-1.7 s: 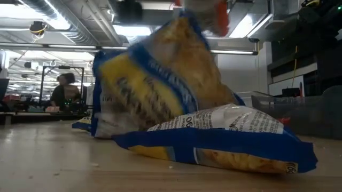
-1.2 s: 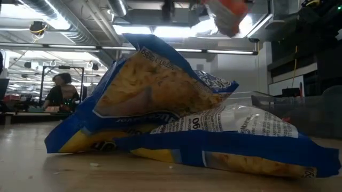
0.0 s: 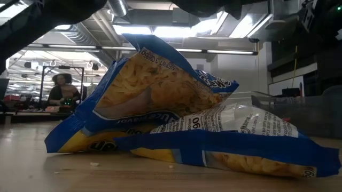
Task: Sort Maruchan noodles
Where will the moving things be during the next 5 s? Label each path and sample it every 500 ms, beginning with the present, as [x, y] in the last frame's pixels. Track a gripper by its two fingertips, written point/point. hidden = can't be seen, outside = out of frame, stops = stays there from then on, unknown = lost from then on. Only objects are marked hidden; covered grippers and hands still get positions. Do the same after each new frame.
robot's left gripper: outside outside outside outside outside outside outside outside [111, 69]/[113, 67] [101, 90]/[105, 90] [111, 94]/[115, 93]

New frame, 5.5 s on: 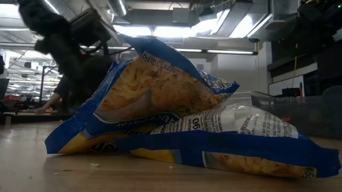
blue Maruchan noodle packet: [143, 99] [147, 99] [161, 96] [166, 95] stops
blue Maruchan noodle packet: [229, 142] [237, 144] [267, 148] [278, 148] stops
blue Maruchan noodle packet: hidden hidden [92, 122] [97, 115] hidden hidden hidden hidden hidden hidden hidden
blue Maruchan noodle packet: [134, 99] [138, 98] [150, 94] [154, 92] [153, 92] stops
robot's left gripper: [106, 121]/[114, 113] [109, 118]/[116, 106] [111, 127]/[116, 118] [130, 99]/[130, 99] [168, 55]/[168, 55] [192, 31]/[193, 31] [207, 45]/[207, 45] [212, 73]/[212, 73] [210, 82]/[211, 81] [214, 73]/[217, 70] [183, 52]/[185, 48]

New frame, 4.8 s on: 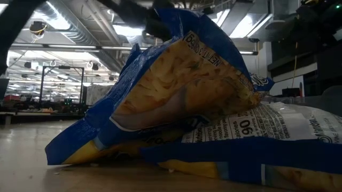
blue Maruchan noodle packet: [151, 93] [151, 93] [151, 93] [151, 93] [152, 93] [153, 93] hidden hidden [168, 75] hidden hidden
robot's left gripper: [205, 50]/[208, 45] [170, 60]/[171, 54] [157, 38]/[154, 28] [131, 34]/[114, 8] [141, 60]/[122, 32] [150, 85]/[137, 67] [161, 94]/[161, 91] [158, 107]/[161, 105] [170, 78]/[170, 78] [204, 33]/[204, 33] [202, 28]/[202, 28]

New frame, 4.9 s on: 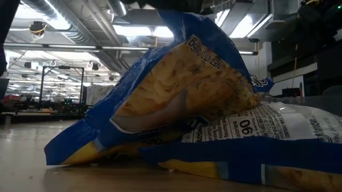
blue Maruchan noodle packet: [166, 97] [166, 97] [166, 97] [166, 97] [166, 97] [166, 97] [166, 97] [166, 97] [166, 97] [166, 97] [156, 117]
robot's left gripper: [202, 22]/[202, 22] [211, 61]/[211, 61] [213, 63]/[213, 63] [232, 63]/[232, 63] [232, 80]/[233, 80] [232, 69]/[235, 69] [200, 18]/[199, 9] outside [154, 2]/outside [194, 40]/outside [183, 83]/[186, 77]

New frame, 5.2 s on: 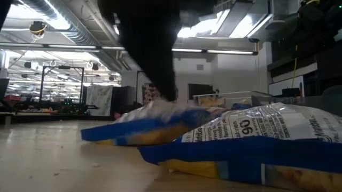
blue Maruchan noodle packet: [152, 125] [149, 126] [150, 126] [154, 125] [154, 113] [162, 88] [209, 42] [227, 35] [233, 57] [235, 84] [231, 93]
robot's left gripper: [169, 93]/[170, 99] [149, 66]/[140, 69] [130, 104]/[114, 122] [134, 128]/[126, 147] [128, 134]/[127, 138] [156, 76]/[156, 76] [197, 26]/[197, 26] [221, 23]/[221, 23] [228, 51]/[228, 51] [229, 79]/[231, 77] [225, 81]/[230, 75]

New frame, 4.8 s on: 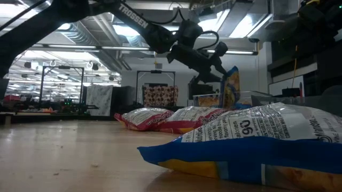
blue Maruchan noodle packet: [230, 91] [232, 95] [232, 99] [231, 99] [225, 101] [226, 101] [226, 101] [226, 101] [226, 101] [228, 100] [230, 97]
robot's left gripper: [226, 81]/[230, 76] [225, 80]/[229, 73] [222, 70]/[225, 63] [212, 20]/[214, 11] outside outside outside outside stops
robot's right gripper: [286, 48]/[295, 57] [286, 48]/[295, 57] [263, 35]/[270, 42] [241, 77]/[255, 73] [210, 83]/[222, 86] [206, 74]/[217, 77] [225, 73]/[229, 69] [226, 81]/[221, 74] [227, 93]/[222, 84] [225, 96]/[222, 90] [227, 97]/[227, 96]

